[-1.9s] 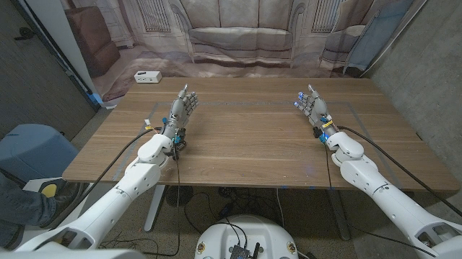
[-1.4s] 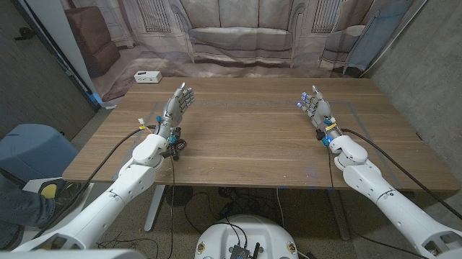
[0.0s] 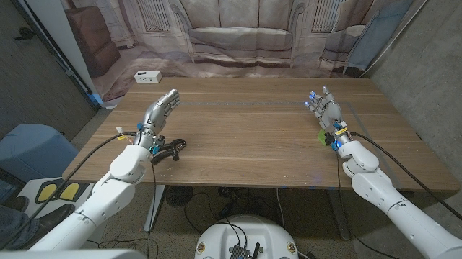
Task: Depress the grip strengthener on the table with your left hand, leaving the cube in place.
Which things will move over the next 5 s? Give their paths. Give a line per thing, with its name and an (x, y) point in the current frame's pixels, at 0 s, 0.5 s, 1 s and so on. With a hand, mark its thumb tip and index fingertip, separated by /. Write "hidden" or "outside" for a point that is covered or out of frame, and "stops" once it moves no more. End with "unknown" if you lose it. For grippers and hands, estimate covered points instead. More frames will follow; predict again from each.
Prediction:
left robot hand: (174, 90)/(177, 91) (163, 94)/(165, 94) (153, 98)/(154, 97) (146, 105)/(144, 101) (144, 114)/(139, 106) (144, 120)/(137, 110) (145, 127)/(134, 114) (149, 131)/(137, 116) (152, 135)/(141, 118) (152, 138)/(144, 119) (150, 142)/(146, 122)
right robot hand: (324, 86)/(312, 93) (322, 87)/(310, 92) (320, 88)/(309, 92) (318, 89)/(307, 93) (314, 91)/(304, 95) (310, 91)/(300, 95) (307, 91)/(297, 95) (305, 91)/(296, 96) stops

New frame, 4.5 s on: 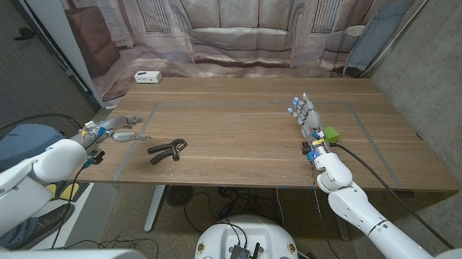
left robot hand: (152, 138)/(144, 119) (150, 142)/(146, 122) (149, 145)/(148, 124) (151, 148)/(151, 128) (154, 152)/(154, 130) (157, 155)/(157, 134) (159, 157)/(159, 137) (161, 160)/(160, 140) stops

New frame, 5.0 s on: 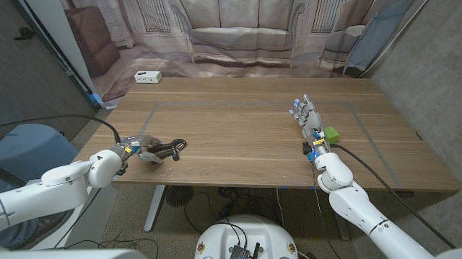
black grip strengthener: (167, 150) (167, 150) (168, 150) (167, 150) (166, 150) (167, 146) (169, 136) (172, 126) (175, 120) stops
left robot hand: (163, 162)/(161, 142) (165, 159)/(162, 143) (165, 158)/(164, 143) (163, 158)/(163, 143) (162, 158)/(162, 143) (161, 154)/(162, 139) (164, 145)/(164, 130) (167, 136)/(167, 120) (170, 130)/(168, 114) stops

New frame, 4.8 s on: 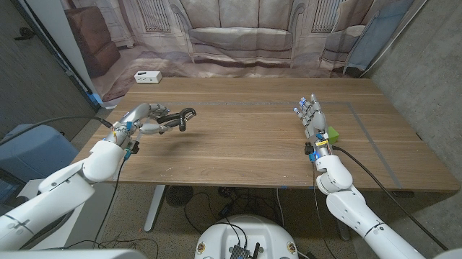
black grip strengthener: (177, 119) (177, 121) (177, 125) (178, 131) (178, 137) (178, 140) (177, 141) (176, 142) stops
left robot hand: (172, 129)/(170, 112) (172, 128)/(170, 111) (173, 131)/(171, 114) (174, 135)/(172, 119) (175, 138)/(173, 123) (174, 142)/(172, 127) (173, 146)/(171, 131) (172, 148)/(171, 133) (170, 149)/(169, 134) stops

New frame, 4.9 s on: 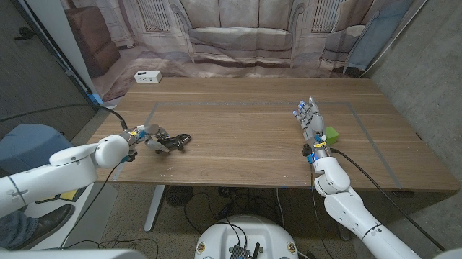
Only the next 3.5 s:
left robot hand: (169, 151)/(168, 135) (168, 152)/(167, 135) (169, 142)/(168, 126) (170, 132)/(168, 117) (183, 110)/(175, 101) (190, 91)/(186, 88) (198, 81)/(198, 82) (202, 74)/(205, 78)

